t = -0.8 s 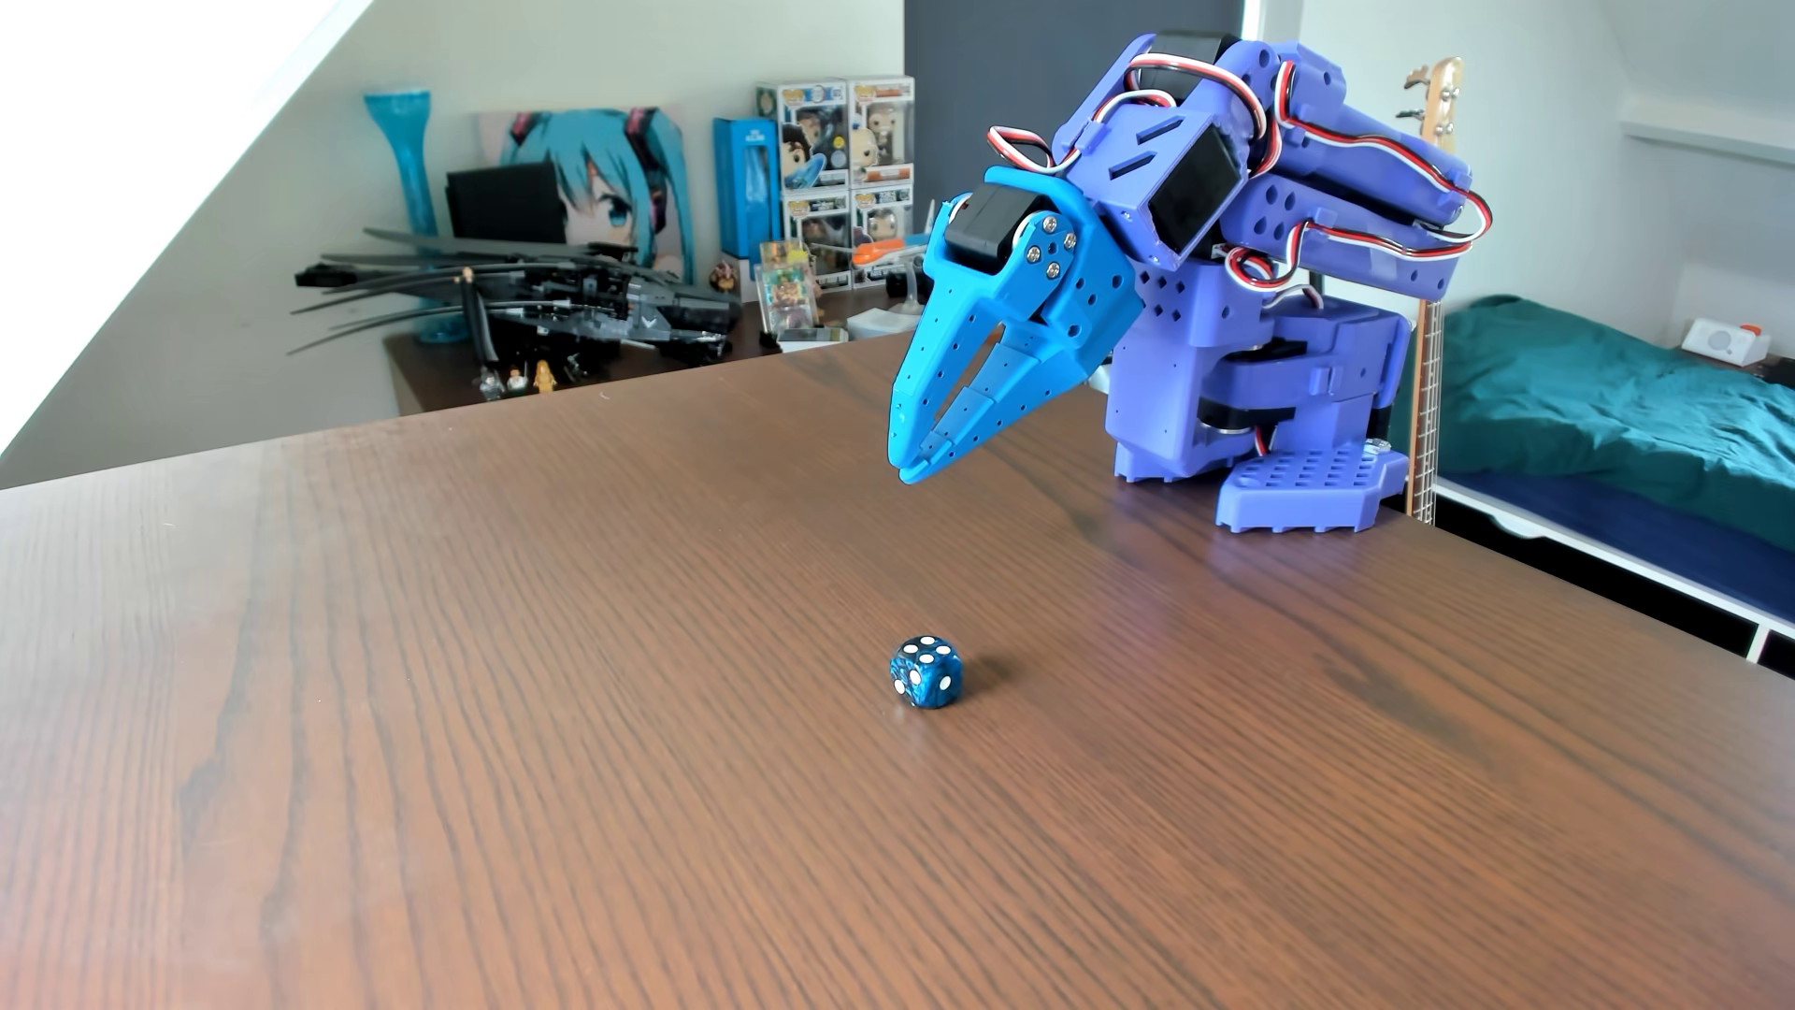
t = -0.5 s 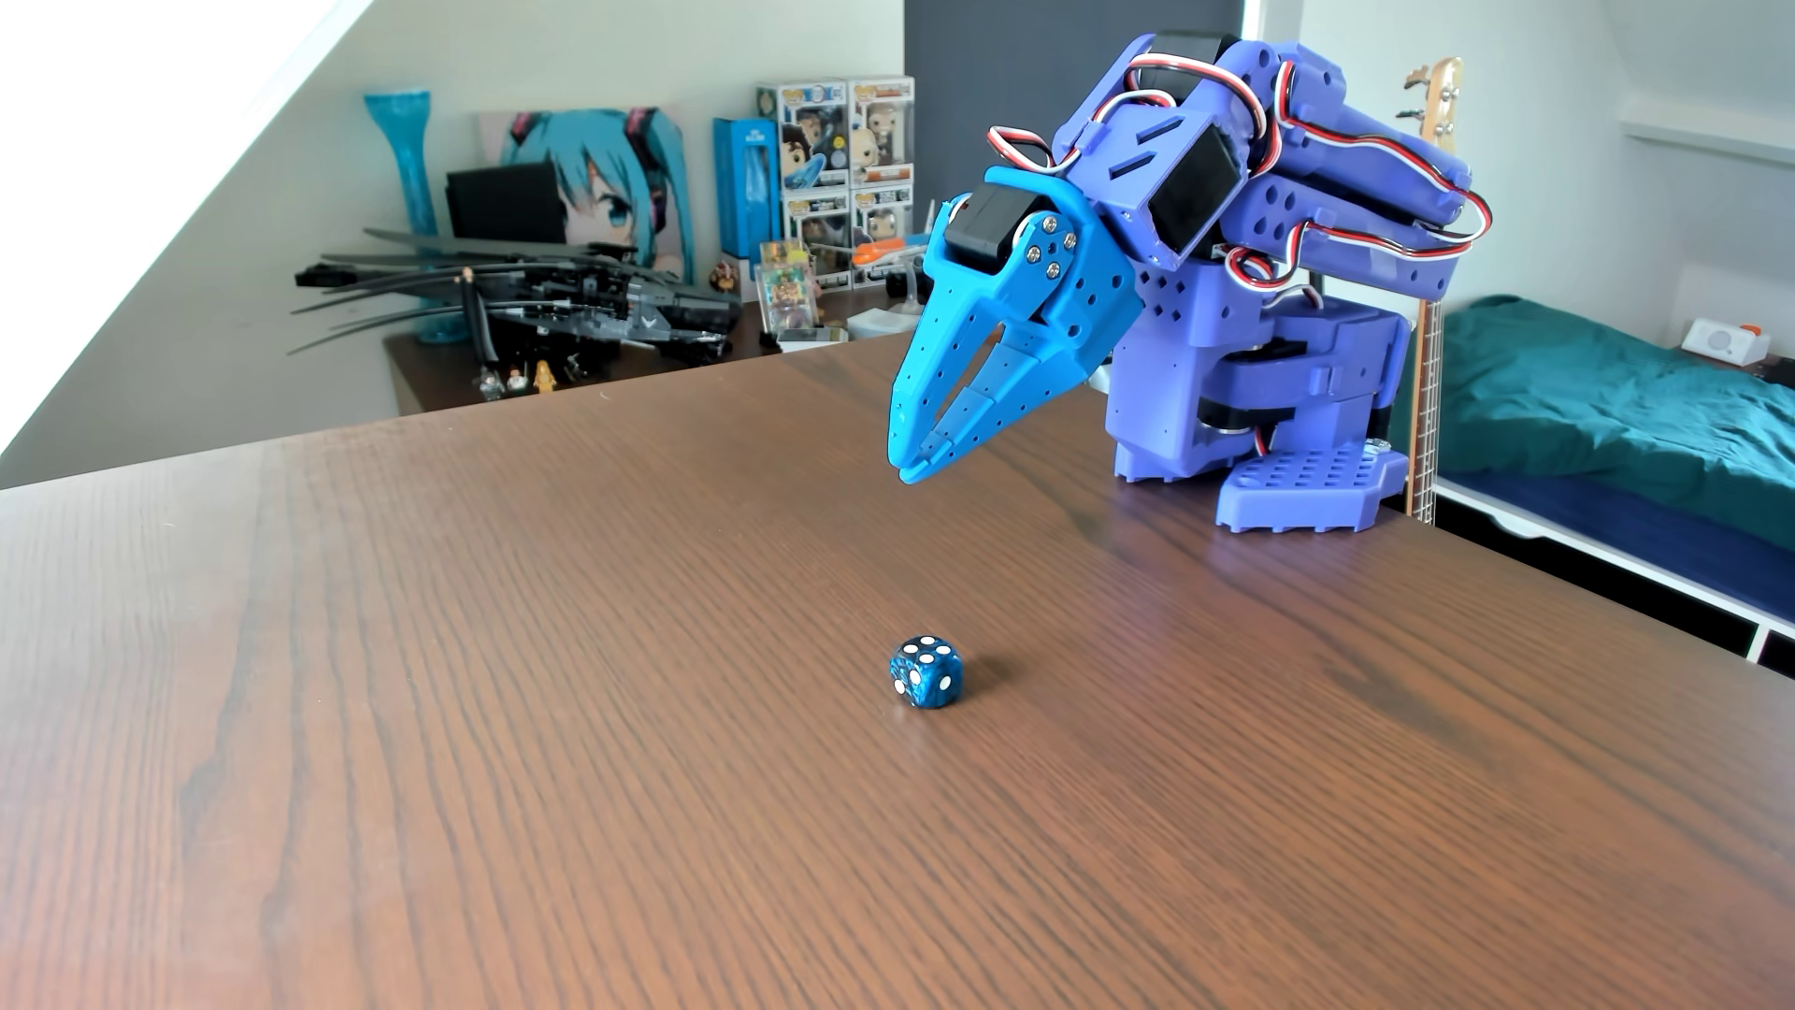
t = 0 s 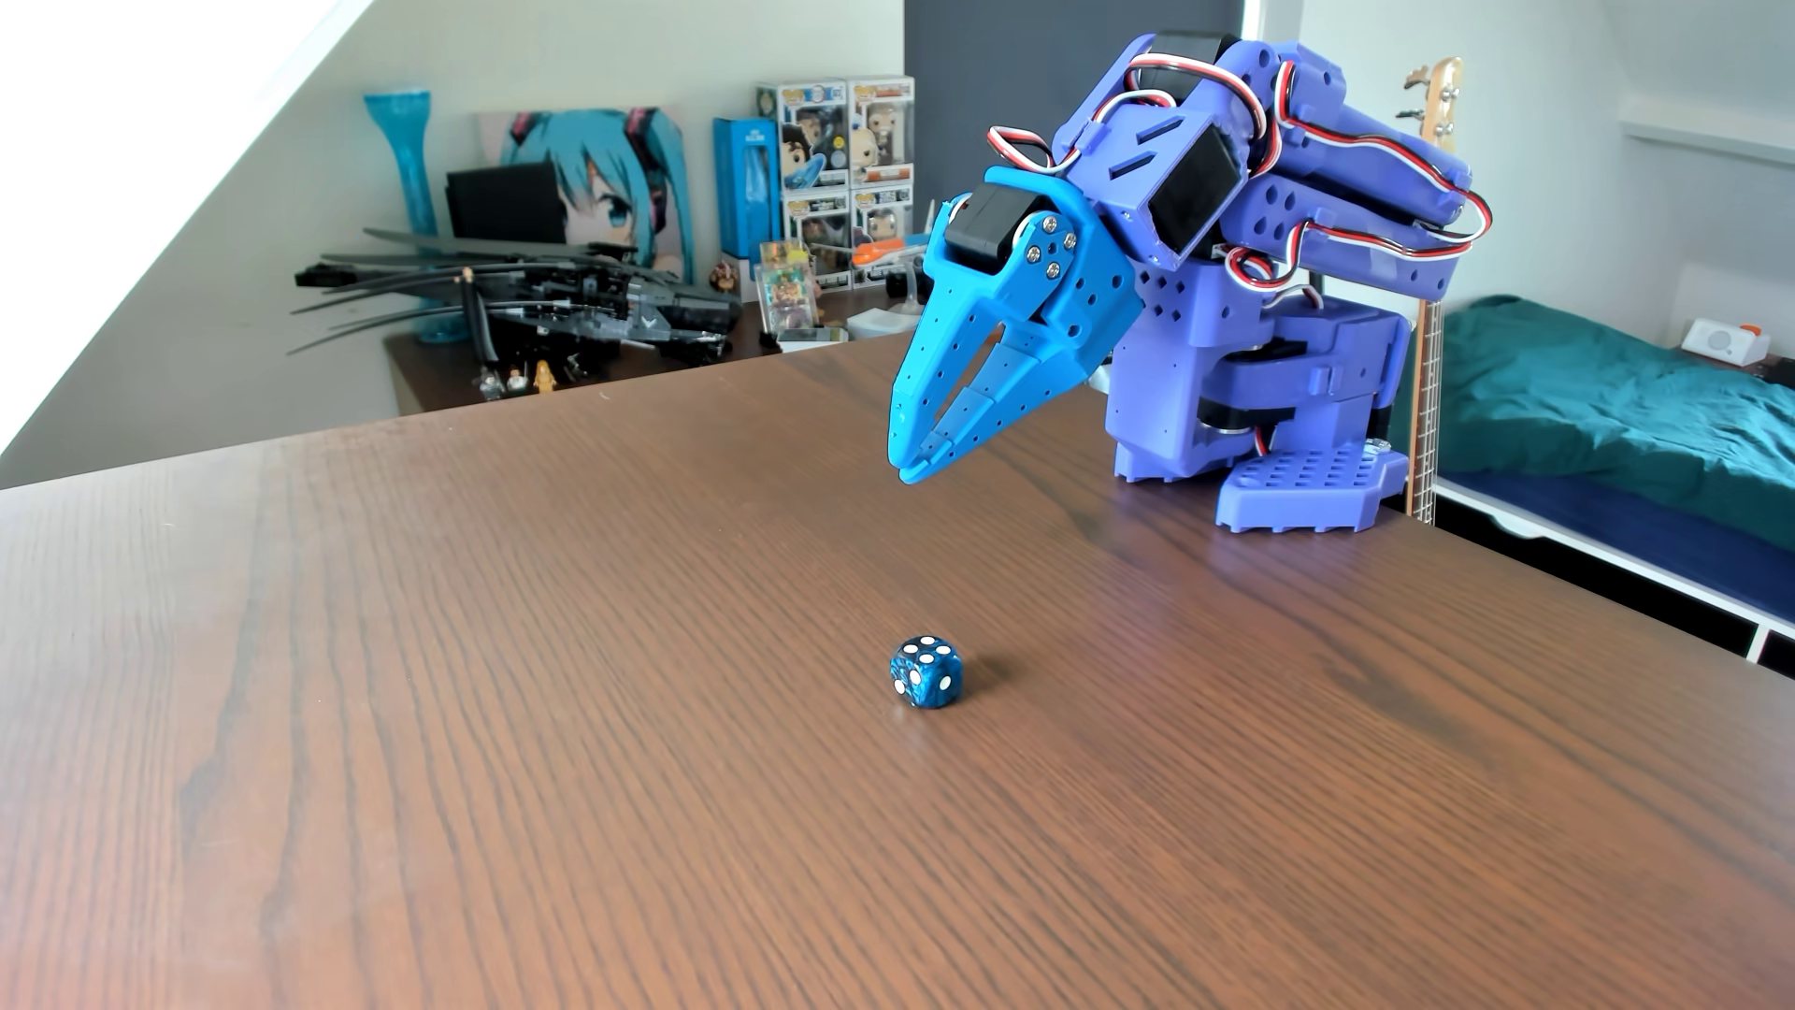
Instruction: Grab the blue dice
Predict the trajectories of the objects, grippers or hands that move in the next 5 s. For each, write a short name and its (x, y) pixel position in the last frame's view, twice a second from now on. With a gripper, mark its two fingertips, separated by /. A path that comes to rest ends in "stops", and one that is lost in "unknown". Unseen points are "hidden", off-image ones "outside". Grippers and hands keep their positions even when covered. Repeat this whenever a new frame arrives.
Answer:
blue robot gripper: (897, 463)/(909, 480) (920, 269)/(929, 289) (932, 176)/(940, 190) (1008, 293)/(1015, 293) (1031, 470)/(1037, 461) (988, 623)/(993, 607) (963, 711)/(971, 664) (951, 755)/(962, 662) (917, 713)/(931, 656) (914, 673)/(928, 651) outside

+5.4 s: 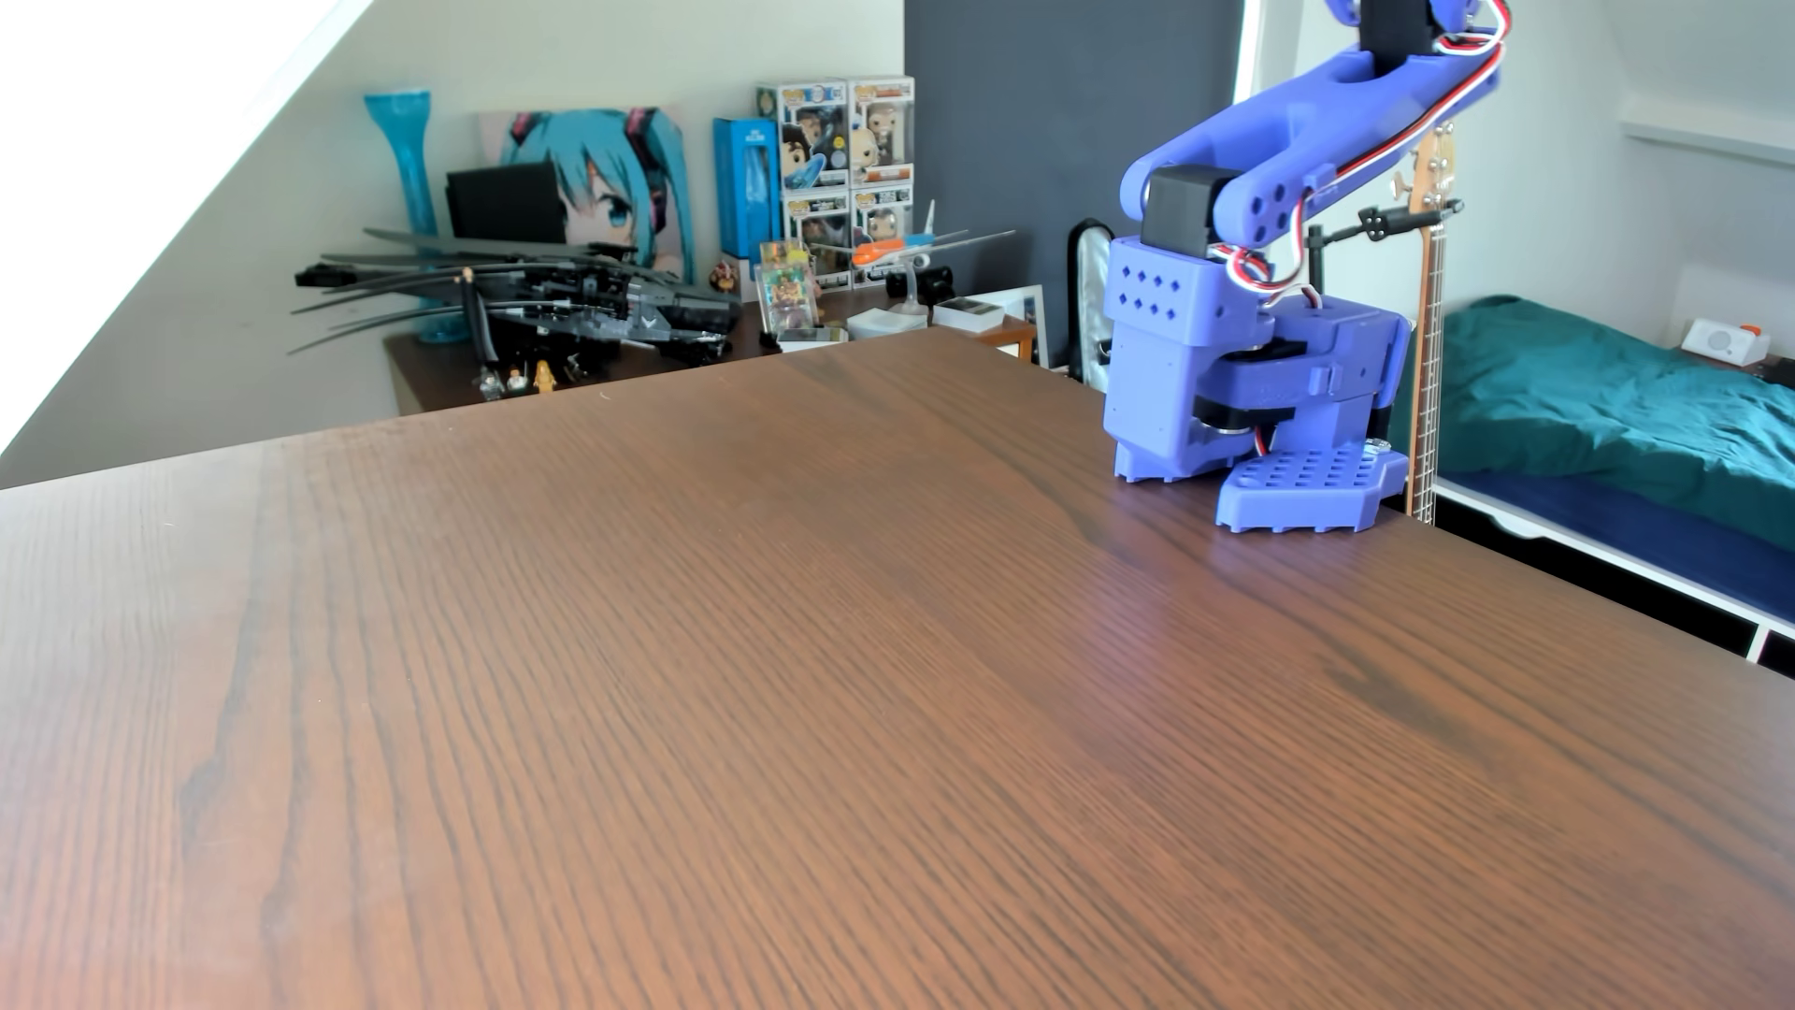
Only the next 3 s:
blue dice with white pips: hidden (830, 22) (763, 139) (252, 572) hidden hidden hidden
blue robot gripper: outside (805, 0)/(836, 73) (753, 36)/(798, 147) (734, 38)/(788, 177) (799, 128)/(824, 189) (859, 342)/(869, 364) (874, 424)/(885, 443)

